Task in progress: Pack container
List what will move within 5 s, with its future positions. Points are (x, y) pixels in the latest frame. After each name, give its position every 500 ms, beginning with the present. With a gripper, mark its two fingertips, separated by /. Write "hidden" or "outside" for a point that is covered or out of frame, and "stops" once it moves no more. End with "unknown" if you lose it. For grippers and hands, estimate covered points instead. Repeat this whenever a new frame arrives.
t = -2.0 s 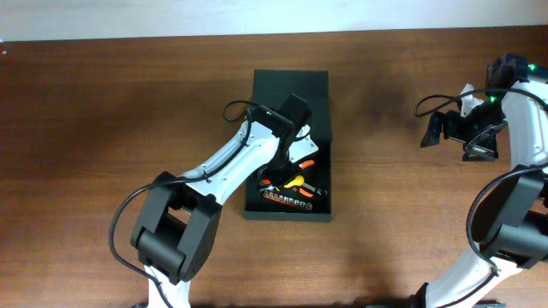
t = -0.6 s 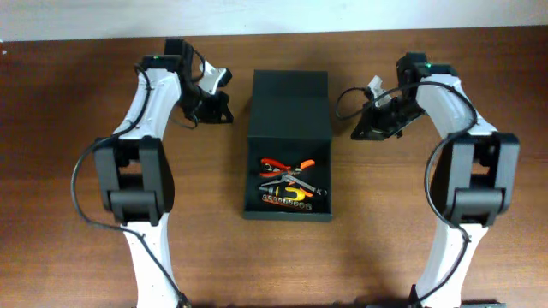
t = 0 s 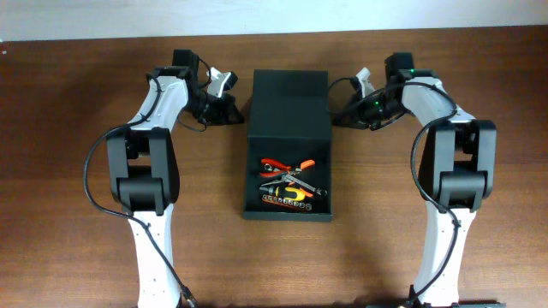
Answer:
dark green box with hinged lid: (289, 146) (288, 146) (288, 145) (287, 136) (286, 128) (287, 153) (286, 180) stops
robot's left gripper: (245, 116)/(245, 116) (250, 115)/(250, 115) (254, 112)/(254, 112) (254, 91)/(254, 91) (249, 90)/(249, 90) (258, 76)/(258, 76) (221, 73)/(221, 73) (157, 84)/(157, 84) (134, 113)/(134, 113) (144, 128)/(144, 128) (144, 126)/(144, 126)
robot's right gripper: (334, 121)/(334, 122) (329, 121)/(330, 121) (325, 119)/(325, 119) (326, 118)/(326, 118) (337, 106)/(337, 106) (355, 95)/(356, 94) (368, 93)/(370, 93) (331, 115)/(332, 115) (299, 161)/(300, 161) (303, 186)/(303, 186) (324, 172)/(324, 172)

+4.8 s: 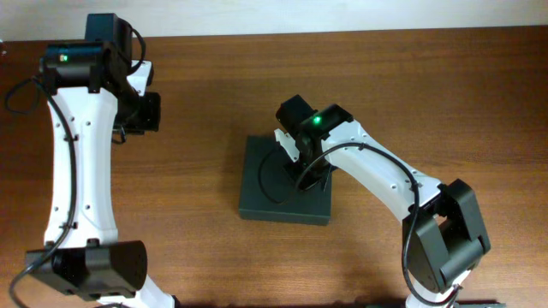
robot's left gripper: (144, 128)/(144, 128) (148, 147)/(148, 147) (143, 204)/(173, 208) (130, 208)/(184, 215) (130, 208)/(184, 215) (130, 208)/(184, 215) (130, 208)/(184, 215) (130, 208)/(184, 215) (130, 208)/(184, 215) (130, 208)/(184, 215) (151, 205)/(203, 220)
robot's right gripper: (304, 186)/(304, 186) (378, 134)/(378, 134) (406, 191)/(414, 190) (409, 204)/(460, 207) (411, 203)/(463, 208) (431, 216)/(484, 224) (407, 180)/(452, 186) (396, 183)/(441, 186) stops

